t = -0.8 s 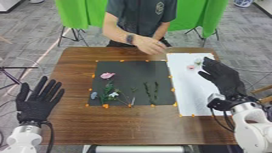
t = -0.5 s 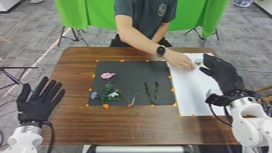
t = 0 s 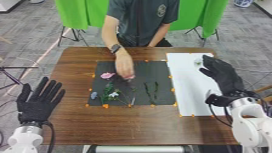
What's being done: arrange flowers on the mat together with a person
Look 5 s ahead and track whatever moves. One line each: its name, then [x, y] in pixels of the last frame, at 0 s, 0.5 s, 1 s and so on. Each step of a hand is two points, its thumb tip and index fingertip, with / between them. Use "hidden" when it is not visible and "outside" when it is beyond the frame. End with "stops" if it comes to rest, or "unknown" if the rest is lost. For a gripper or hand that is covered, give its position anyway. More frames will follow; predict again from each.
small pink flower: [129, 78] [131, 85] stops
round teal flower: hidden hidden hidden hidden hidden hidden [192, 67] [161, 72] [157, 79] [153, 85] [152, 87]
left black-gloved robot hand: [27, 84]/[46, 78] [27, 84]/[47, 78] [27, 84]/[47, 78] [28, 85]/[47, 78] [32, 81]/[51, 75] [33, 81]/[51, 74] [33, 81]/[51, 74] [34, 80]/[53, 74] [37, 82]/[55, 76] [40, 83]/[58, 77] [39, 84]/[57, 77]
right black-gloved robot hand: [199, 69]/[203, 56] [204, 68]/[200, 58] [205, 70]/[207, 58] [206, 72]/[210, 59] [208, 77]/[209, 67] [209, 78]/[209, 71] [190, 68]/[188, 64] [159, 74]/[158, 70] [155, 81]/[153, 76] [150, 88]/[148, 83] [164, 81]/[163, 72]
human hand with wristwatch: [131, 76]/[128, 79] [127, 53]/[125, 57] [116, 46]/[112, 48] [120, 46]/[116, 48] [127, 13]/[130, 12] outside outside outside outside [117, 46]/[114, 48] [132, 47]/[131, 47]

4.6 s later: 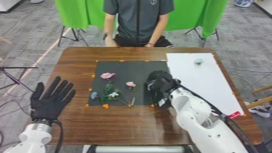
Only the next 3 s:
pale blue-white flower: [198, 62] [198, 62] [198, 62] [199, 62] [187, 72] [167, 89] [166, 91]
left black-gloved robot hand: [41, 83]/[59, 77] [39, 84]/[56, 77] [36, 84]/[54, 77] [34, 84]/[52, 78] [34, 85]/[52, 78] [33, 84]/[51, 77] [32, 84]/[50, 76]
right black-gloved robot hand: [149, 89]/[147, 84] [168, 78]/[167, 69] [187, 67]/[188, 54] [204, 60]/[206, 44] [205, 65]/[209, 49] [200, 68]/[204, 51] [196, 70]/[201, 50]
human hand with wristwatch: [117, 46]/[114, 48] [136, 47]/[136, 47] [154, 47]/[157, 46] [176, 52]/[182, 49] [185, 72]/[191, 72] [161, 73]/[167, 77] [153, 54]/[159, 60]

